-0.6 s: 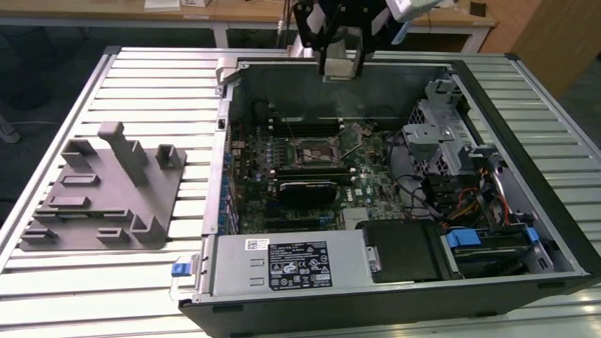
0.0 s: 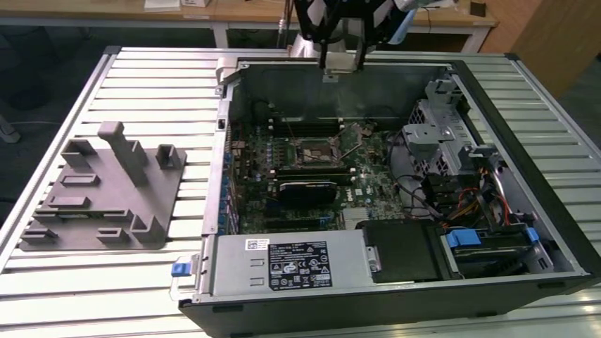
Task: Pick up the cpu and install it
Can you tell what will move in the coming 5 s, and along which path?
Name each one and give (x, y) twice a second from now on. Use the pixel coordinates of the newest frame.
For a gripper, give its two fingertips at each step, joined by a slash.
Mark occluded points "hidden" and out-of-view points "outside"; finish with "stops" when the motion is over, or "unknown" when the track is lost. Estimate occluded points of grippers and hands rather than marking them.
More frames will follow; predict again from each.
silver CPU chip: (341, 62) (339, 71) (338, 78) (336, 84) (336, 90) (334, 100) (332, 109) (331, 112) (330, 114) (328, 117) (328, 119)
gripper: (355, 67)/(323, 66) (352, 80)/(321, 79) (351, 82)/(321, 82) (350, 90)/(320, 90) (348, 96)/(319, 96) (348, 99)/(319, 99) (345, 113)/(317, 112) (344, 114)/(317, 114) (341, 117)/(314, 116) (340, 119)/(313, 118) (339, 123)/(313, 123)

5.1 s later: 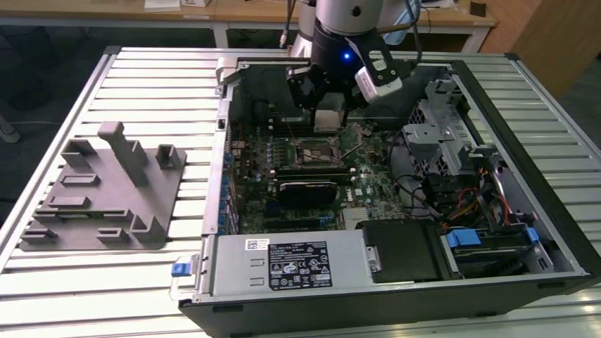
silver CPU chip: (328, 119) (328, 119) (327, 122) (326, 126) (325, 133) (324, 137) (324, 138) (324, 139) (324, 137) stops
gripper: (339, 123)/(313, 123) (339, 123)/(313, 123) (338, 128)/(312, 128) (338, 131)/(312, 131) (336, 137)/(311, 137) (336, 141)/(311, 141) (335, 143)/(311, 143) (335, 143)/(311, 143) (335, 142)/(310, 142) (336, 138)/(311, 138) (336, 137)/(311, 136)

